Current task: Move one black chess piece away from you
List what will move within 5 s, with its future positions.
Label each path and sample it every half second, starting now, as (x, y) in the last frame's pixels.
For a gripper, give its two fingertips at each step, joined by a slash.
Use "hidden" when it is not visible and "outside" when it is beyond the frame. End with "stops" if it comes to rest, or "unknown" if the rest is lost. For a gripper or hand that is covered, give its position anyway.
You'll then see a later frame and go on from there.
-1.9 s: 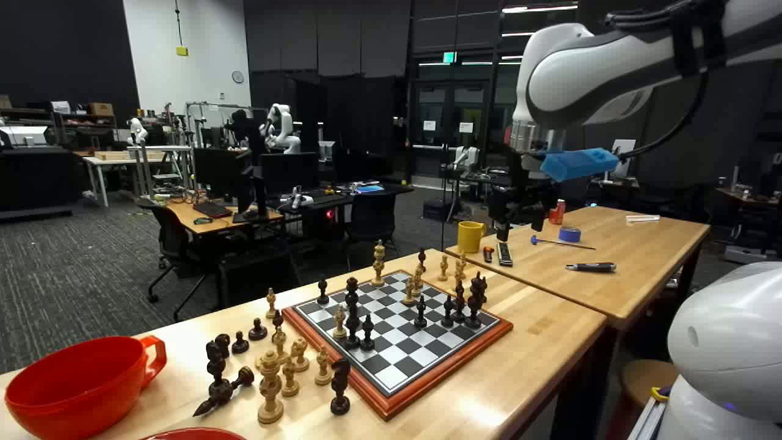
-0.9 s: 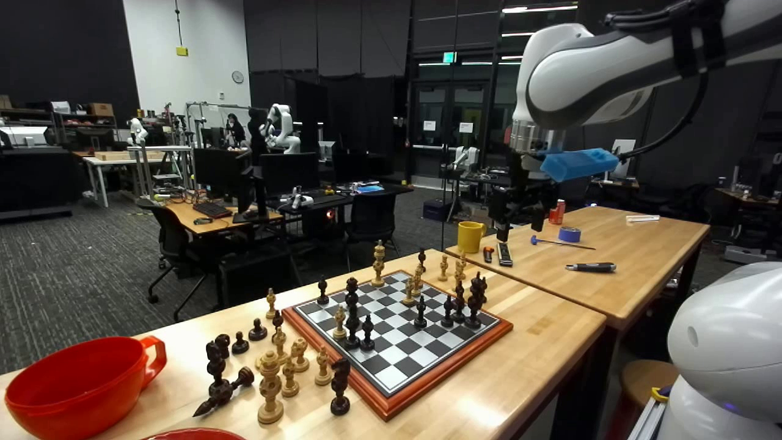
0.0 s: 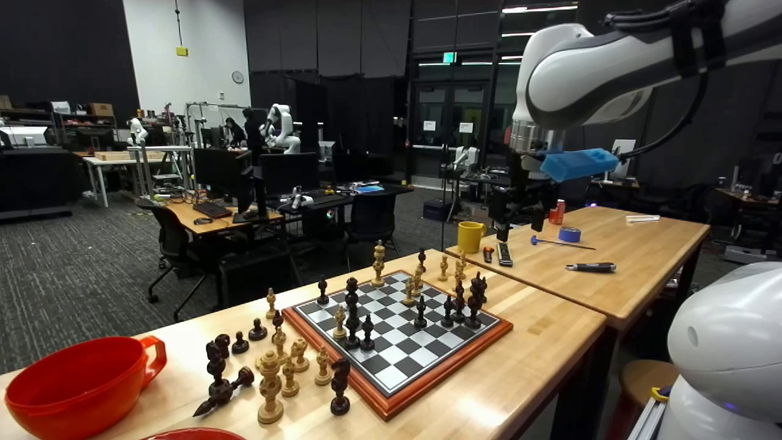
gripper: (534, 231)/(503, 241) (506, 229)/(476, 241) (451, 219)/(420, 230) (431, 215)/(400, 223) stops

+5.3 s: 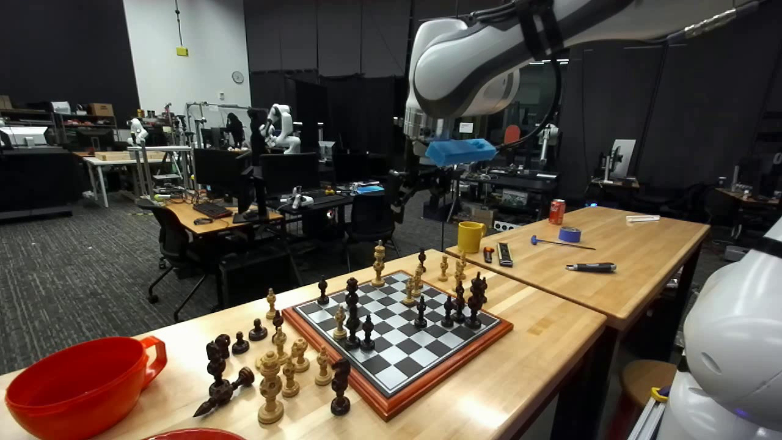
gripper: (431, 214)/(400, 222) (431, 214)/(400, 222) (431, 214)/(400, 222) (431, 214)/(400, 222) (431, 214)/(400, 222) (431, 214)/(400, 222) (421, 213)/(391, 222) (394, 221)/(367, 231) (384, 227)/(358, 238) stops

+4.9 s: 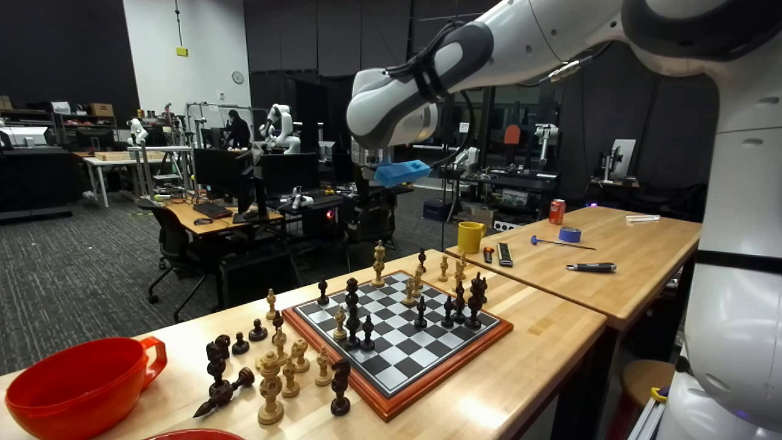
gripper: (384, 227)/(358, 238) (384, 227)/(358, 238) (384, 227)/(358, 238) (384, 227)/(358, 238) (383, 219)/(356, 228) (411, 222)/(384, 233) (422, 264)/(393, 278) (423, 268)/(395, 283) (429, 281)/(401, 297) (433, 294)/(405, 309) (429, 301)/(409, 312)

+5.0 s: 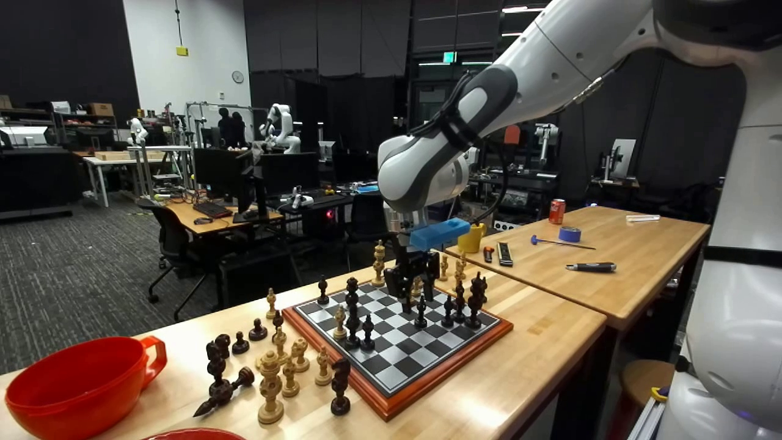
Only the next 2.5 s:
gripper: (429, 301)/(409, 312) (424, 303)/(416, 307) (420, 294)/(413, 298) (415, 294)/(408, 298) (413, 294)/(403, 299) (418, 263)/(394, 274)

